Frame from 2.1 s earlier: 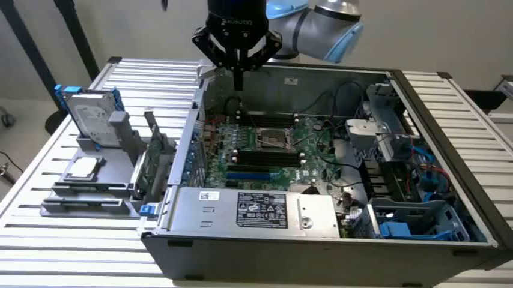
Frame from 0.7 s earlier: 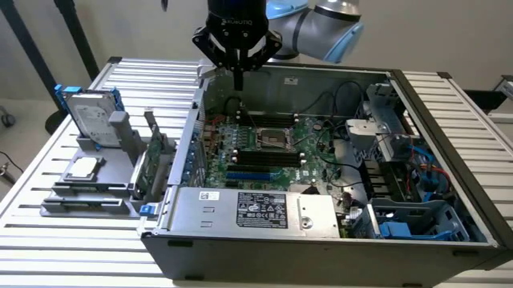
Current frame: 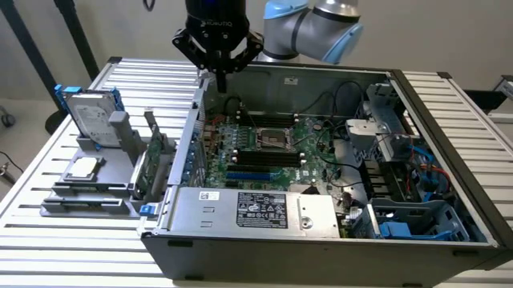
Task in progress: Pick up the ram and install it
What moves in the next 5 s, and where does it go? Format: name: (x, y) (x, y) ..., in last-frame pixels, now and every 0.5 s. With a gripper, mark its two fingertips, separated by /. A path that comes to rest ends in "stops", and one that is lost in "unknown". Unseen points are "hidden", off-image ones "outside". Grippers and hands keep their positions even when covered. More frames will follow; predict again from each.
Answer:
gripper: (224, 89)/(223, 89) (210, 91)/(209, 90) (195, 92)/(195, 92) (180, 95)/(180, 95) (165, 97)/(165, 97) (150, 100)/(149, 100) (134, 103)/(134, 103) (118, 106)/(118, 106) (102, 109)/(102, 109) (87, 111)/(86, 111) (71, 114)/(70, 114)

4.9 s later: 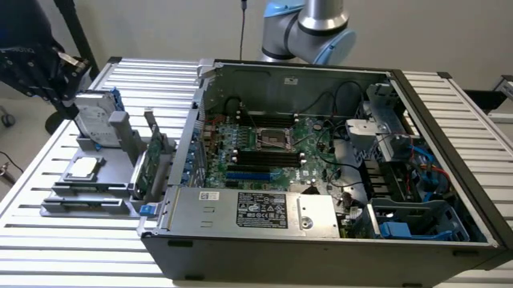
gripper: (74, 113)/(73, 113) (58, 116)/(57, 116) (46, 118)/(45, 118) stops

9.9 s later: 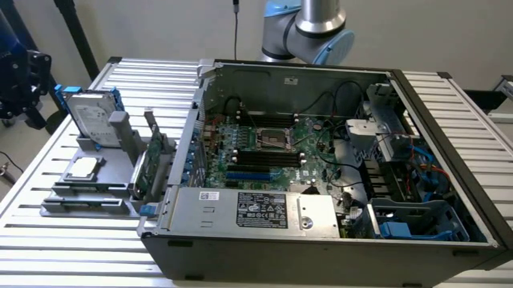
gripper: (40, 123)/(40, 124) (41, 124)/(41, 124) (42, 125)/(42, 125) (43, 125)/(43, 126) (45, 124)/(41, 128) (50, 122)/(39, 134) (53, 125)/(40, 140) (56, 130)/(43, 145) (57, 137)/(44, 151) (58, 142)/(46, 157) (60, 148)/(48, 163)

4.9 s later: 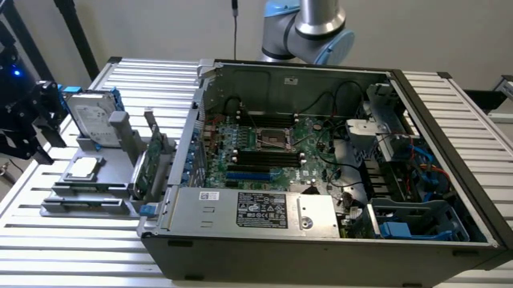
gripper: (60, 146)/(48, 161) (60, 153)/(49, 168) (60, 161)/(48, 176) (60, 167)/(49, 183) (62, 171)/(51, 187) (64, 175)/(54, 191) (66, 178)/(56, 194) (67, 181)/(57, 197) (67, 182)/(57, 198) (67, 184)/(58, 200) (69, 187)/(59, 203)

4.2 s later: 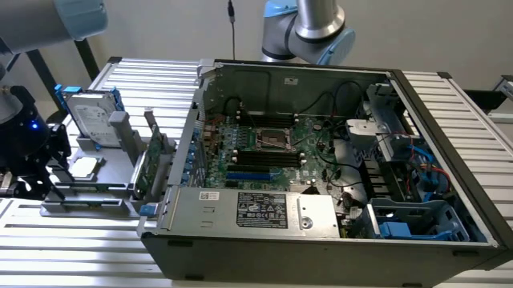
gripper: (67, 183)/(57, 199) (68, 185)/(58, 201) (70, 188)/(60, 204) (72, 191)/(63, 207) (74, 192)/(65, 208) (76, 193)/(68, 209) (78, 193)/(70, 209) (81, 194)/(73, 211) (82, 196)/(75, 212) stops

